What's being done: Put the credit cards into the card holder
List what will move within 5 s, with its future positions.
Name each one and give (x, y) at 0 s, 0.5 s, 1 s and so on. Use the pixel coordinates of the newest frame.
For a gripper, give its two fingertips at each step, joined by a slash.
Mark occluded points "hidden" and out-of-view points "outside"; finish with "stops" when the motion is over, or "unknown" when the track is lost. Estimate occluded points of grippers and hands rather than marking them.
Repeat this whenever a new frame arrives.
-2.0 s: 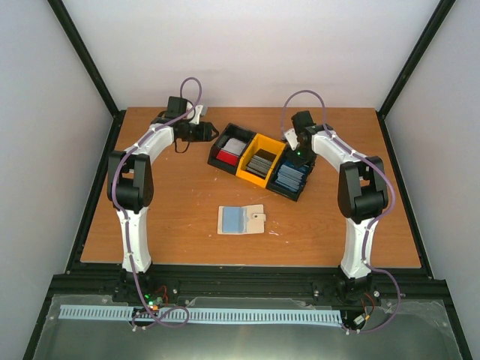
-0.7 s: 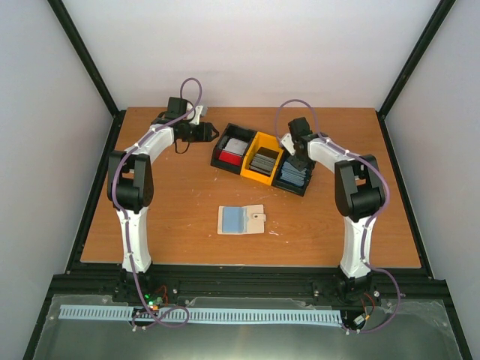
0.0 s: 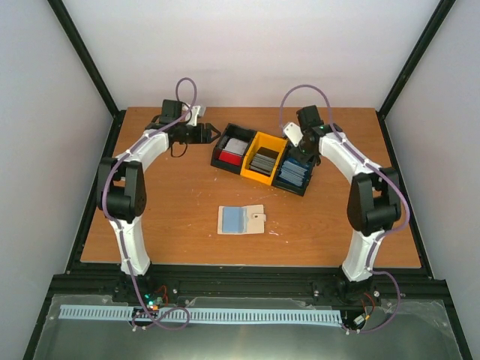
blue credit card: hidden (303, 157) (302, 156) (299, 152) (298, 149) (298, 148) (297, 146) (292, 137) stops
robot's left gripper: (207, 135)/(219, 134) (235, 140)/(247, 138) (271, 150)/(281, 146) (287, 154)/(291, 149) (290, 154)/(292, 151) (291, 154)/(293, 150) (293, 150)/(293, 149) (285, 139)/(285, 139) stops
robot's right gripper: (299, 153)/(299, 153) (301, 158)/(302, 158) (301, 157)/(302, 158) (298, 152)/(298, 152) (297, 149)/(297, 149) (296, 149)/(296, 149) (296, 144)/(298, 149) (303, 132)/(304, 137) (301, 122)/(301, 125) (302, 121)/(302, 123) (300, 124)/(300, 126)

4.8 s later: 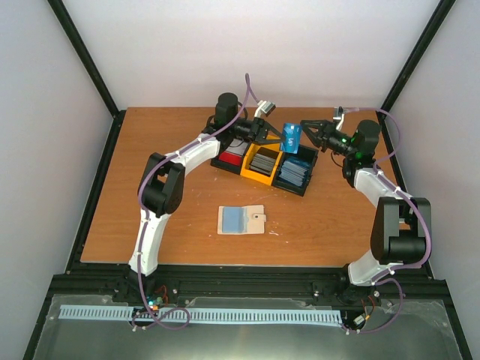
blue credit card: (291, 138) (290, 137) (289, 137) (289, 139) (287, 139) (282, 139) (272, 137) (249, 135) (229, 131) (225, 132) (234, 134)
blue credit card: hidden hidden hidden hidden (292, 142) (297, 146) (297, 153) hidden (296, 169) (293, 168) hidden
robot's left gripper: (284, 139)/(284, 139) (283, 139)/(283, 139) (282, 138)/(282, 138) (282, 141)/(282, 140) (282, 140)/(282, 140) (278, 139)/(278, 139) (267, 141)/(267, 141) (248, 137)/(248, 137) (222, 131)/(222, 131) (222, 133)/(222, 133) (230, 140)/(230, 140)
robot's right gripper: (301, 123)/(301, 125) (297, 128)/(298, 130) (294, 132)/(294, 133) (294, 136)/(294, 136) (296, 136)/(296, 136) (303, 142)/(303, 142) (301, 146)/(302, 147) (293, 153)/(293, 152) (290, 162)/(292, 161) (285, 161)/(294, 156) (261, 149)/(279, 149)

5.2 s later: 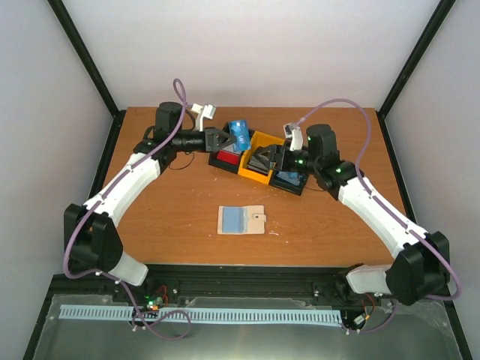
blue credit card: (239, 135) (247, 145) (250, 154) (257, 204) (248, 213) (243, 217) (242, 218) (240, 218) (238, 218) (235, 217) (231, 216)
robot's left gripper: (235, 139)/(235, 139) (242, 150)/(242, 150) (239, 153)/(243, 151) (215, 198)/(231, 192) (213, 218)/(223, 216) (218, 223)/(222, 222) stops
robot's right gripper: (255, 153)/(270, 155) (250, 145)/(254, 146) (253, 149)/(253, 149) (259, 200)/(259, 200) (247, 214)/(247, 214) (243, 214)/(243, 214) (245, 214)/(246, 215) (241, 216)/(241, 216) (242, 215)/(242, 215) (236, 214)/(236, 215) (231, 213)/(231, 213)

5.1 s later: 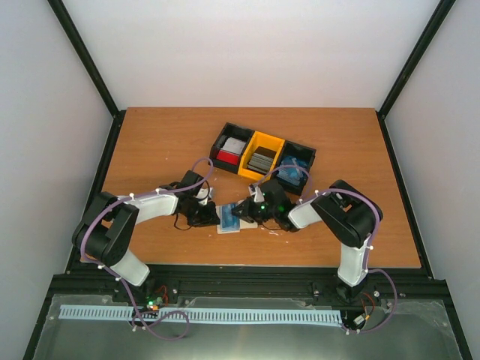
robot's left gripper: (219, 223)/(221, 223) (218, 223)/(220, 223) (218, 222)/(219, 222) (218, 222)/(219, 222) (215, 219)/(219, 218) (210, 216)/(213, 215) (204, 220)/(206, 219) (198, 217)/(200, 216) stops
robot's right gripper: (230, 213)/(230, 213) (228, 213)/(230, 214) (233, 215)/(240, 217) (228, 215)/(236, 216) (229, 212)/(242, 212) (225, 211)/(239, 208) (221, 222)/(234, 216) (221, 227)/(234, 219) (225, 221)/(239, 213) (224, 225)/(237, 217) (229, 220)/(240, 212)

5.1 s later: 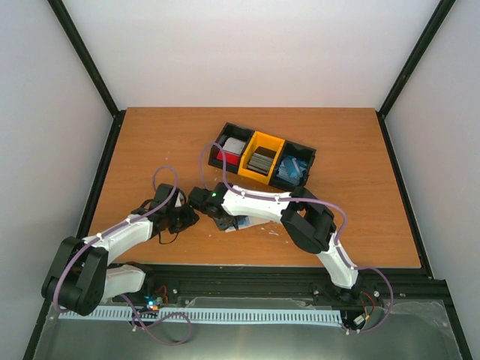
blue credit card: (239, 214) (239, 214) (239, 214) (239, 214) (241, 213) (246, 211) (244, 210) (243, 210) (244, 209) stops
beige card holder with clear sleeves: (245, 213) (245, 213) (245, 213) (245, 213) (247, 211) (253, 207) stops
robot's left gripper: (195, 218)/(198, 217) (195, 219)/(198, 217) (195, 218)/(198, 217) (195, 218)/(198, 217) (195, 218)/(198, 217) (195, 219)/(201, 215) (206, 218)/(217, 210) (218, 212)/(226, 206) (231, 212)/(237, 206) (237, 209)/(239, 206) (238, 207)/(238, 207)
robot's right gripper: (229, 220)/(241, 212) (227, 222)/(239, 214) (229, 221)/(241, 214) (228, 223)/(240, 215) (232, 221)/(244, 214) (236, 217)/(249, 209) (244, 206)/(260, 203) (255, 206)/(261, 206) stops

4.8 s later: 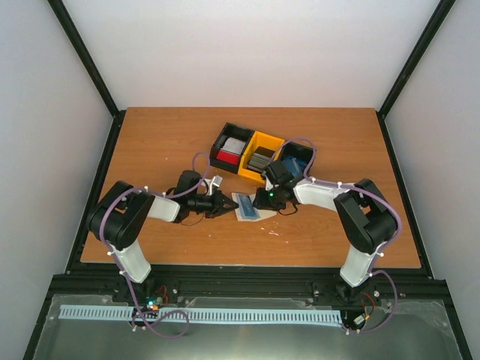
robot's right gripper: (253, 205)/(261, 206) (250, 211)/(263, 211) (244, 215)/(259, 210) (243, 216)/(258, 210) (251, 212)/(266, 206) (246, 213)/(262, 206) (246, 216)/(260, 206) (251, 210)/(258, 203) (258, 207)/(260, 205) (251, 205)/(252, 204) (256, 212)/(262, 210)

